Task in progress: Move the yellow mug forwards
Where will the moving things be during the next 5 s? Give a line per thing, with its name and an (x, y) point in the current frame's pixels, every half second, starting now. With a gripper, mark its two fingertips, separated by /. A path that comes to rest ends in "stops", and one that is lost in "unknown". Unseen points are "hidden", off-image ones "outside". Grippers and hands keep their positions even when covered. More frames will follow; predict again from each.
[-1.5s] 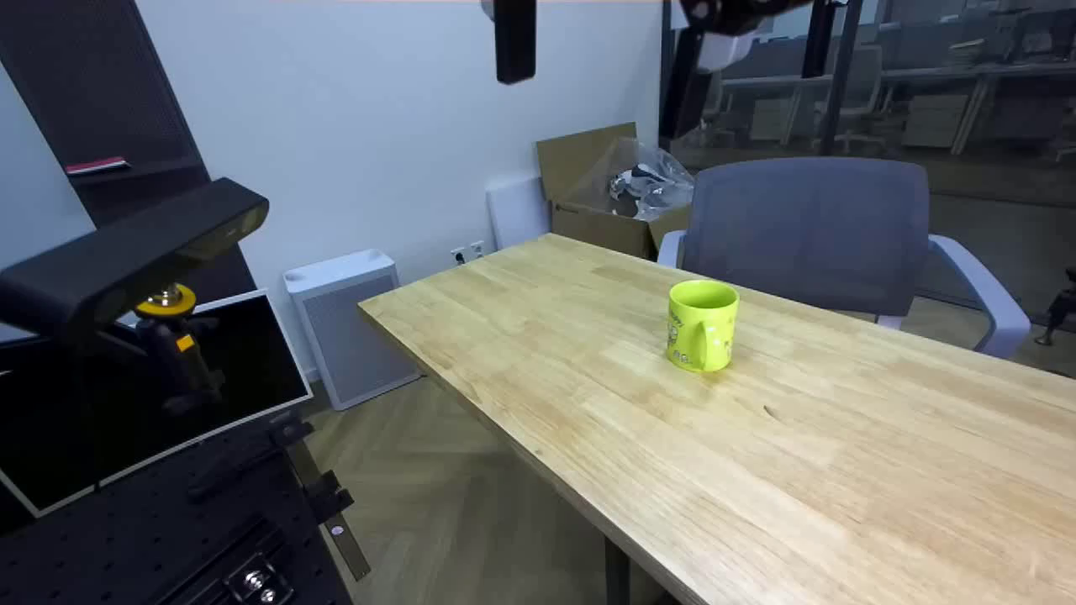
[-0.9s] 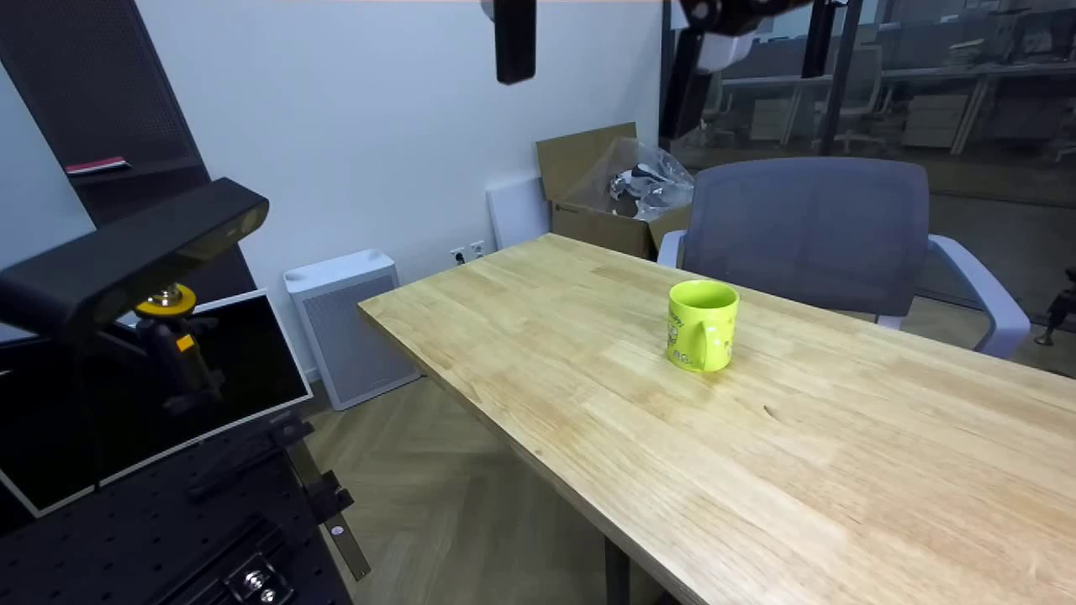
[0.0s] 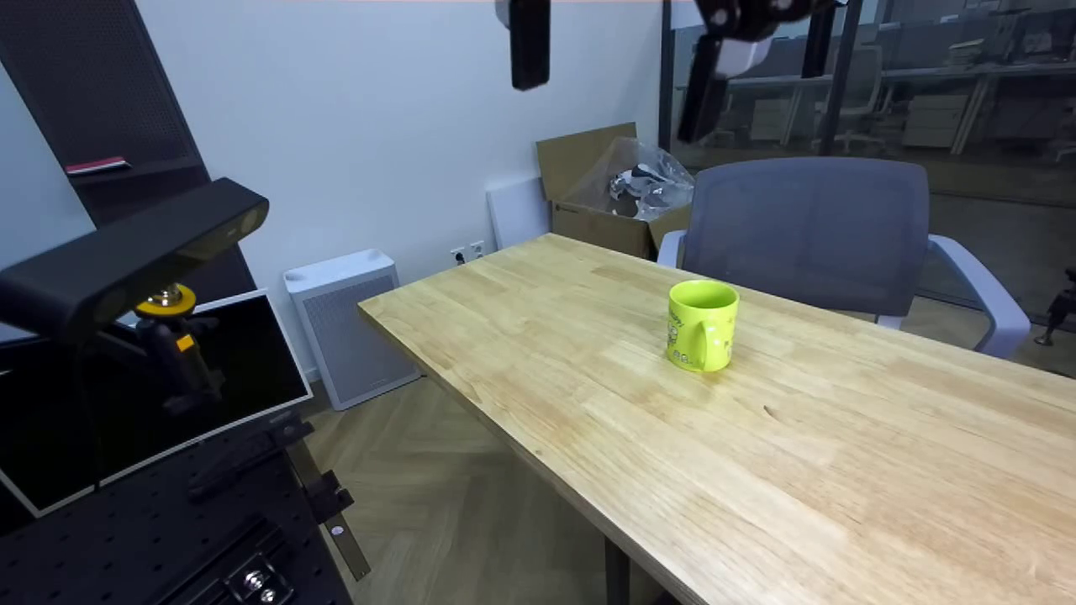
gripper: (690, 134)/(537, 87) (767, 137)/(607, 108) (805, 160)/(657, 135) (875, 190)/(734, 174) (880, 203)/(741, 187) (878, 205)/(740, 188) (866, 237)/(742, 221) (875, 267)/(764, 254) (842, 273)/(749, 262) (810, 272)/(726, 262) (795, 275)/(716, 265)

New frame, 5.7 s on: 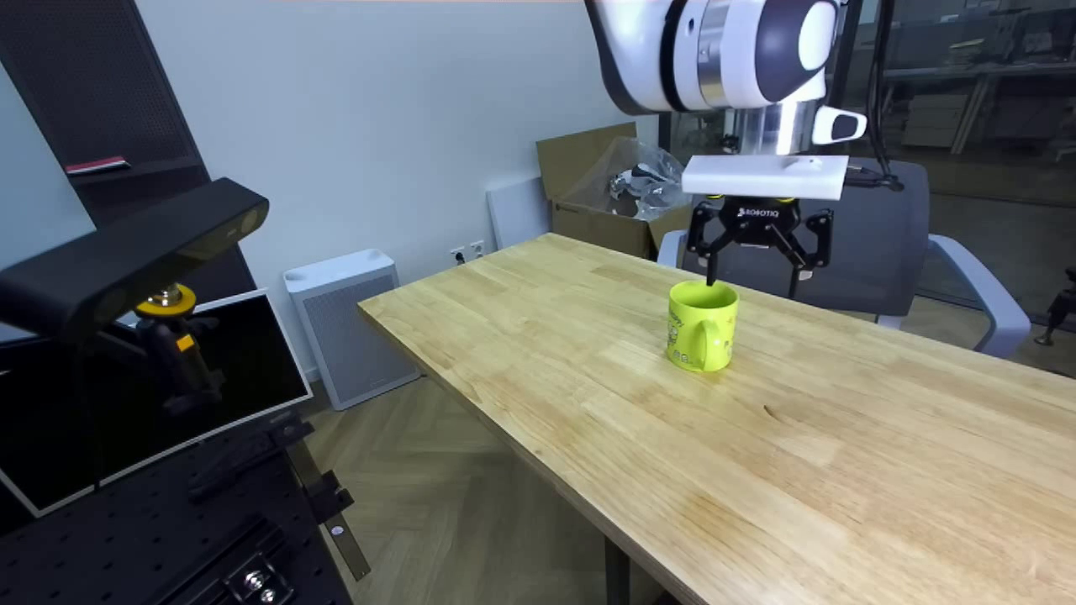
yellow-green mug: (701, 326) (701, 326) (701, 326) (715, 326) (734, 322) (748, 314) (759, 302) (776, 291) (827, 305) (834, 318) (776, 324)
gripper: (789, 295)/(714, 284) (784, 305)/(712, 294) (786, 318)/(718, 306) (771, 326)/(739, 320) (772, 329)/(764, 327) (791, 328)/(782, 326) (800, 297)/(791, 295) (806, 285)/(797, 284) (883, 302)/(873, 301) (895, 320)/(884, 318) (823, 319)/(812, 317)

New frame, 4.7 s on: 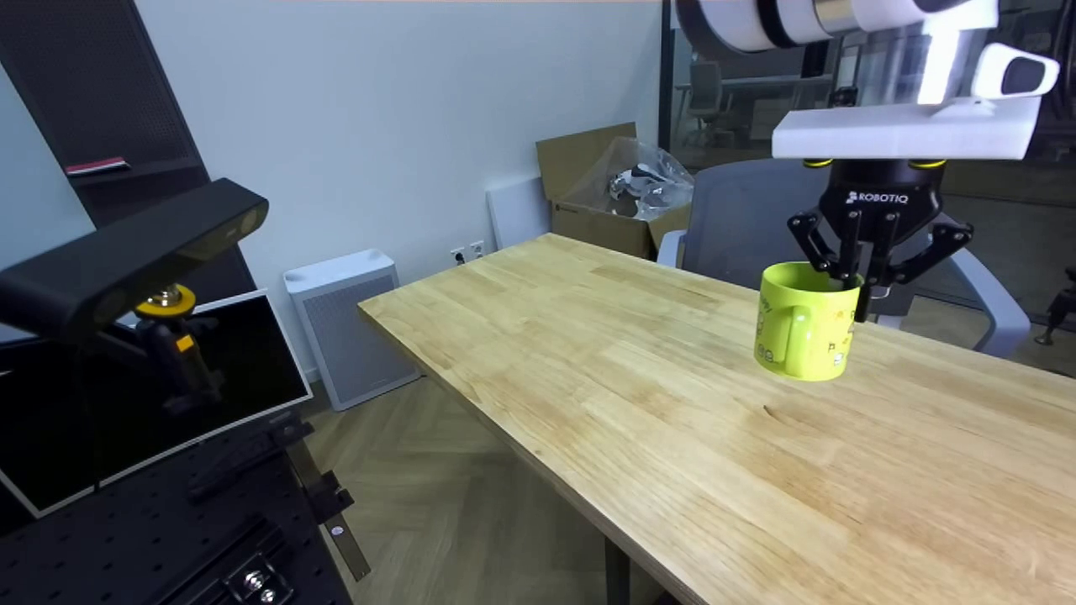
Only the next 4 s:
yellow-green mug: (807, 321) (749, 326) (711, 358) (686, 388) (680, 409) (686, 421) (696, 428) (704, 436) (704, 437)
gripper: (863, 320)/(851, 318) (798, 323)/(787, 321) (752, 358)/(741, 355) (732, 388)/(722, 385) (723, 415)/(713, 411) (733, 426)/(723, 422) (742, 432)/(732, 428) (767, 443)/(734, 431) (820, 431)/(731, 401)

